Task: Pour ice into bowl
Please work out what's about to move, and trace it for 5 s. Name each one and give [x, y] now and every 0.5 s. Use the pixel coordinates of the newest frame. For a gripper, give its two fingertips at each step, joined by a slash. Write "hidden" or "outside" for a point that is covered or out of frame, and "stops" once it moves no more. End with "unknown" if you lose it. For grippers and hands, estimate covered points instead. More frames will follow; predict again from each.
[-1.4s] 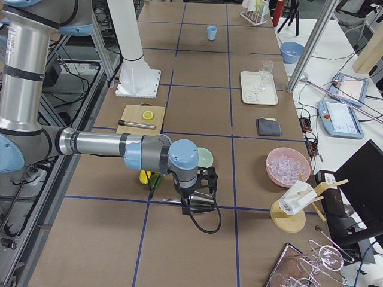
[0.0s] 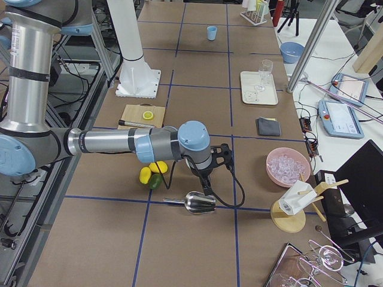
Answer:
light green bowl: hidden hidden [199, 161] [199, 161] [199, 161] [199, 161] [200, 156] [202, 149] [206, 119] [210, 89] [212, 64]
robot's right gripper: [203, 170]/[208, 191] [207, 161]/[214, 181] [204, 150]/[212, 168] [199, 154]/[204, 172] [200, 160]/[205, 177] [200, 163]/[204, 179] [201, 168]/[202, 172] [206, 157]/[206, 157] [214, 120]/[214, 120] [213, 88]/[213, 89] [212, 70]/[212, 70]

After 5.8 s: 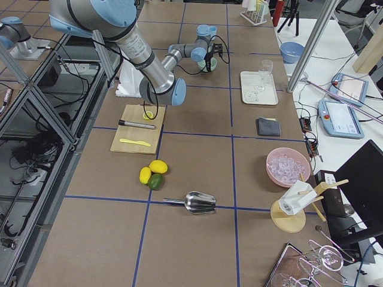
robot's left gripper: outside outside outside outside outside [228, 2]/[224, 7] [216, 14]/[214, 19] [210, 21]/[209, 27] [206, 27]/[205, 32] [206, 29]/[204, 35] [208, 32]/[206, 38]
robot's right gripper: [209, 67]/[210, 71] [220, 61]/[221, 71] [239, 72]/[242, 83] [253, 105]/[262, 117] [246, 147]/[254, 165] [232, 160]/[238, 178] [229, 162]/[235, 181] [227, 164]/[233, 183] stops

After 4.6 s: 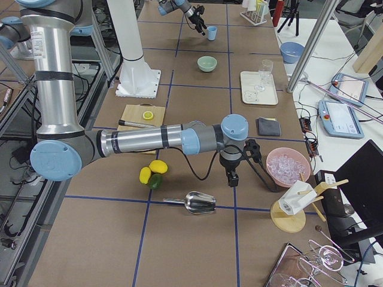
light blue cup: [212, 33] [212, 33] [212, 33] [212, 33] [214, 33] [216, 33] [219, 32] [222, 30] [225, 30] [224, 37] [223, 41]
robot's left gripper: [206, 30]/[205, 36] [208, 33]/[206, 39] [209, 33]/[207, 39] [214, 31]/[212, 38] [215, 33]/[214, 39] [216, 34]/[215, 39] [217, 33]/[215, 37] [222, 28]/[219, 34] [230, 30]/[225, 37] [230, 37]/[225, 44] [229, 37]/[224, 45]
robot's right gripper: [225, 165]/[231, 184] [225, 165]/[231, 184] [225, 165]/[231, 184] [225, 165]/[231, 184] [226, 165]/[232, 184] [226, 165]/[232, 183] [226, 165]/[232, 184] [225, 166]/[231, 185] [223, 169]/[228, 188] [221, 170]/[226, 190] [220, 172]/[225, 192]

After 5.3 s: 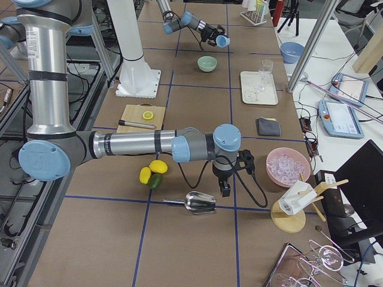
robot's left gripper: [228, 39]/[223, 46] [225, 42]/[220, 49] [222, 43]/[217, 49] [221, 43]/[217, 48] [222, 39]/[219, 44] [221, 38]/[219, 43] [220, 39]/[218, 44] [220, 40]/[217, 45] [220, 38]/[217, 44] [220, 42]/[216, 49] [223, 42]/[217, 50]
robot's right gripper: [219, 173]/[223, 193] [219, 175]/[223, 195] [218, 177]/[221, 198] [216, 181]/[219, 202] [215, 184]/[216, 205] [213, 186]/[214, 208] [213, 187]/[213, 210] [212, 189]/[212, 211] [211, 189]/[211, 212] [211, 189]/[211, 211] [212, 184]/[213, 206]

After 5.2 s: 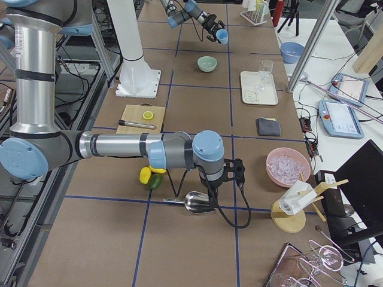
light blue cup: [222, 36] [219, 32] [217, 28] [214, 27] [212, 30] [211, 32] stops
robot's left gripper: [226, 37]/[221, 44] [222, 26]/[218, 32] [216, 26]/[216, 30] [214, 29]/[214, 33] [212, 32]/[212, 36] [211, 33]/[211, 38] [211, 30]/[210, 36] [217, 19]/[214, 26] outside/[222, 6] outside outside
robot's right gripper: [213, 181]/[214, 203] [214, 177]/[216, 199] [213, 175]/[215, 197] [213, 175]/[215, 197] [213, 175]/[215, 197] [213, 174]/[216, 196] [214, 166]/[218, 187] [216, 157]/[221, 177] [216, 138]/[224, 157] [218, 112]/[226, 128] [214, 82]/[219, 97]

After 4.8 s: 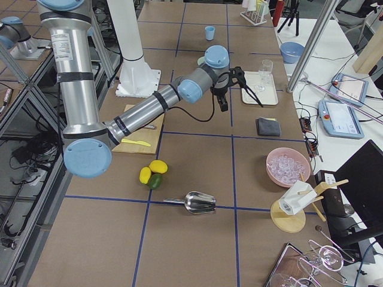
light green bowl: [207, 63] [207, 63] [207, 63] [207, 63] [207, 64] [206, 64] [207, 64] [210, 63] [213, 62] [213, 83] [213, 102]
robot's right gripper: [218, 94]/[223, 110] [209, 68]/[212, 81] [199, 55]/[201, 67] [204, 58]/[205, 67] [207, 65]/[208, 72] [207, 67]/[207, 73] [206, 70]/[206, 70] [206, 66]/[206, 66] [212, 68]/[212, 68] [217, 86]/[217, 86] [213, 114]/[213, 114]

